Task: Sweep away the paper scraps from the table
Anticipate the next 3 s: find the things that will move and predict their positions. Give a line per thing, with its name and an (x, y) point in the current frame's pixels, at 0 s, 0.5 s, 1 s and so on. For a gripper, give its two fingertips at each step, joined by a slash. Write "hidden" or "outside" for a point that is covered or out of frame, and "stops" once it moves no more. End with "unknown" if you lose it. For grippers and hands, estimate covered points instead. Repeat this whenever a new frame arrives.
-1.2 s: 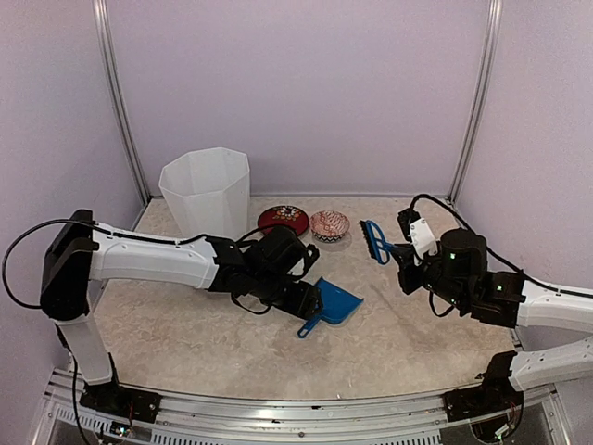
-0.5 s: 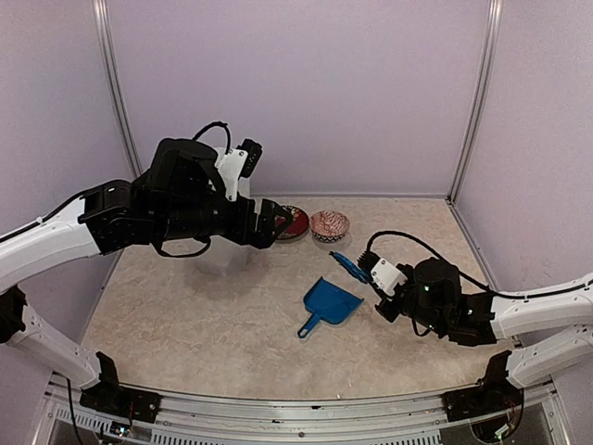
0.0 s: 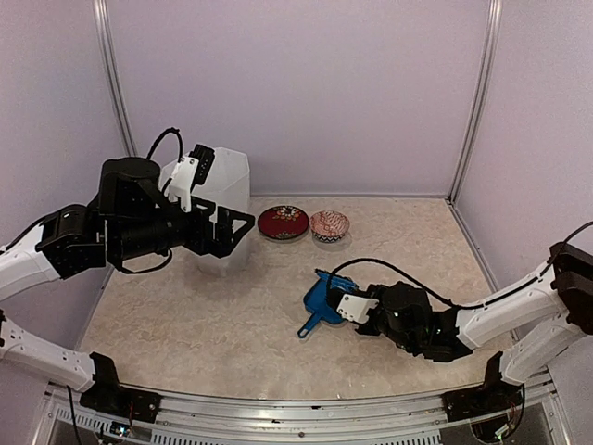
blue hand brush: (337, 283) (335, 299) stops
robot's left gripper: (215, 207)/(252, 220) (200, 208)/(238, 220) (174, 208)/(209, 216) (142, 222)/(175, 219) (117, 242)/(149, 228) (120, 236)/(152, 228) (129, 232)/(161, 228)
robot's right gripper: (349, 294)/(350, 292) (340, 315)/(342, 308) (339, 325)/(347, 297) (339, 316)/(354, 278) (371, 252)/(399, 229) (428, 243)/(462, 235) (436, 246)/(469, 241)

